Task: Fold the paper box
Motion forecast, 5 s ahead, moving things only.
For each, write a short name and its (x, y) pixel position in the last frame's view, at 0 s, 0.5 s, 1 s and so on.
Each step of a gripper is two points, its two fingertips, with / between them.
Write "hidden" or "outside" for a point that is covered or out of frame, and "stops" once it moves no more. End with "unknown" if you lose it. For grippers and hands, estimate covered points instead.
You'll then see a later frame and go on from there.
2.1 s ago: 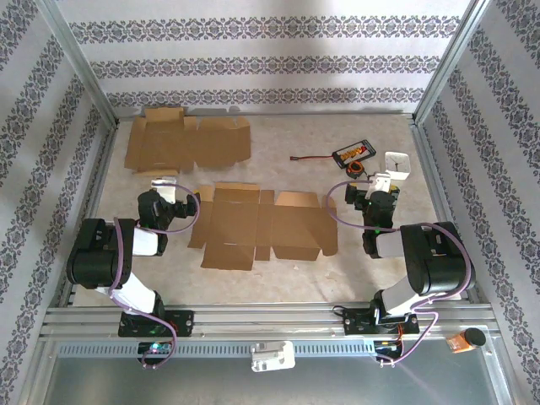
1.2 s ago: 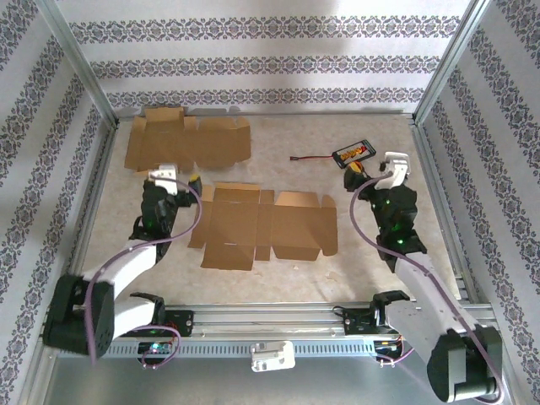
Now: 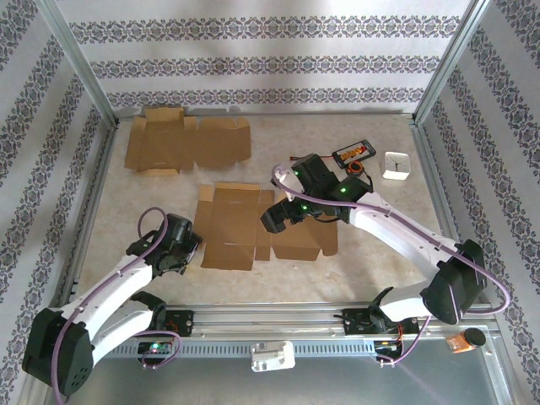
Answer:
brown cardboard box blank: (260, 226) (270, 219) (281, 212) (285, 215) (281, 221) (272, 220) (263, 217) (264, 240) (266, 234) (270, 233) (272, 238)
robot's left gripper: (187, 259)/(197, 243) (202, 232)/(202, 232) (222, 191)/(222, 191) (233, 183)/(233, 183) (235, 183)/(235, 183) (219, 167)/(237, 182) (221, 189)/(238, 192) (199, 206)/(225, 208) (200, 204)/(226, 208) (213, 186)/(235, 200) (224, 178)/(235, 171)
robot's right gripper: (265, 222)/(287, 207) (270, 214)/(294, 200) (271, 169)/(289, 144) (266, 167)/(265, 135) (265, 167)/(263, 160) (258, 163)/(258, 163) (268, 165)/(268, 165) (268, 185)/(268, 185) (269, 178)/(269, 178) (270, 179)/(270, 179) (271, 184)/(271, 183)

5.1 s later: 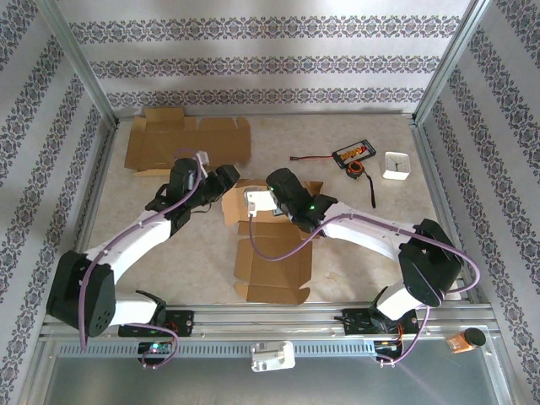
robot's left gripper: (229, 182)/(239, 173) (238, 185)/(243, 179) (250, 188)/(253, 185) (252, 190)/(253, 190) (244, 198)/(248, 195) (238, 182)/(251, 189) (250, 202)/(258, 209) (264, 191)/(271, 195) (231, 184)/(245, 188) (221, 227)/(240, 227) (236, 222)/(250, 222)
robot's right gripper: (271, 185)/(271, 185) (270, 184)/(270, 184) (272, 184)/(272, 184) (274, 184)/(274, 184) (272, 183)/(272, 183) (276, 190)/(276, 190) (275, 186)/(275, 186) (275, 185)/(275, 185) (279, 181)/(279, 180) stops

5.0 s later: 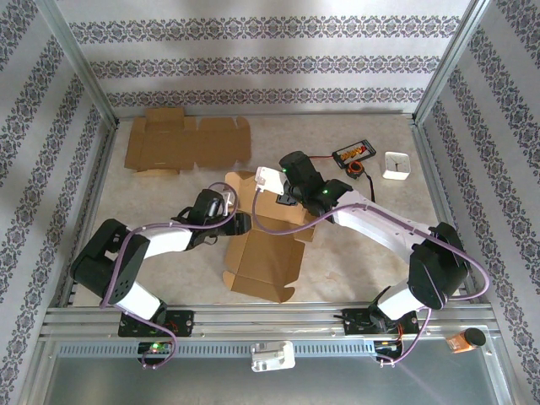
brown cardboard box blank: (267, 236) (268, 238) (268, 238) (268, 238) (268, 238) (274, 237) stops
robot's left gripper: (235, 223)/(250, 222) (243, 214)/(251, 214) (254, 220)/(261, 220) (234, 217)/(247, 219) (236, 225)/(247, 227) (252, 223)/(254, 223) (261, 222)/(267, 223) (268, 223)/(275, 224) (215, 185)/(227, 187) (221, 201)/(232, 202) (235, 199)/(237, 199)

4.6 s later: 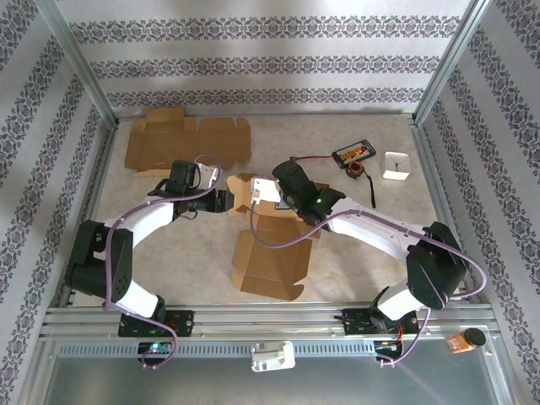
brown cardboard box blank: (273, 235) (277, 236) (267, 228) (269, 229) (270, 227) (269, 230) (261, 237) (260, 238) (261, 239) stops
robot's left gripper: (223, 199)/(234, 201) (238, 198)/(238, 198) (238, 186)/(238, 186) (242, 187)/(242, 187) (245, 185)/(245, 185) (246, 190)/(246, 190) (250, 195)/(250, 195) (251, 193)/(251, 193) (253, 211)/(254, 212) (252, 214)/(260, 218) (229, 207)/(242, 216)
robot's right gripper: (277, 181)/(277, 181) (274, 182)/(274, 182) (269, 193)/(284, 162) (287, 165)/(304, 162) (284, 185)/(298, 186) (283, 188)/(296, 189) (276, 196)/(287, 195) (276, 192)/(286, 188) (277, 196)/(289, 191) (271, 197)/(282, 192) (268, 202)/(279, 193)

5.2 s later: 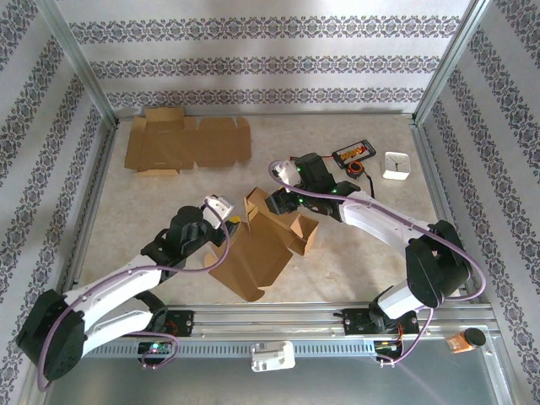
brown cardboard box blank: (261, 243) (261, 243) (260, 241) (260, 238) (262, 236) (264, 233) stops
robot's left gripper: (224, 207)/(237, 217) (238, 200)/(247, 212) (250, 204)/(254, 214) (253, 204)/(256, 209) (256, 197)/(259, 204) (261, 194)/(263, 195) (263, 201)/(263, 201) (262, 203)/(268, 206) (265, 196)/(273, 201) (272, 193)/(277, 199) (272, 192)/(275, 195)
robot's right gripper: (268, 201)/(279, 193) (268, 201)/(280, 193) (267, 202)/(278, 196) (265, 204)/(276, 201) (266, 202)/(277, 199) (266, 201)/(280, 198) (279, 205)/(298, 196) (282, 207)/(295, 199) stops

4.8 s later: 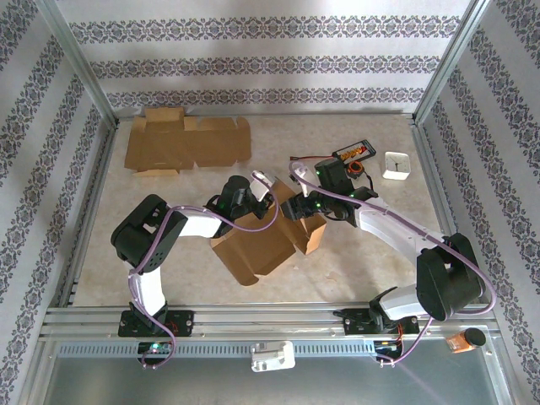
brown cardboard box blank: (267, 231) (265, 235) (262, 236) (264, 239) (264, 239) (264, 239) (262, 240) (248, 231) stops
robot's left gripper: (274, 193)/(275, 193) (266, 194)/(266, 195) (249, 198)/(251, 199) (229, 199)/(248, 204) (228, 187)/(247, 186) (237, 191)/(257, 188) (238, 194)/(255, 192) (218, 197)/(233, 192) (214, 195)/(229, 188) stops
robot's right gripper: (281, 208)/(294, 200) (280, 203)/(297, 195) (295, 176)/(315, 181) (302, 195)/(320, 204) (296, 205)/(311, 215) (289, 201)/(304, 211) (283, 198)/(294, 204) (259, 188)/(273, 190) (256, 186)/(266, 188) (254, 183)/(269, 186) (270, 202)/(284, 204)

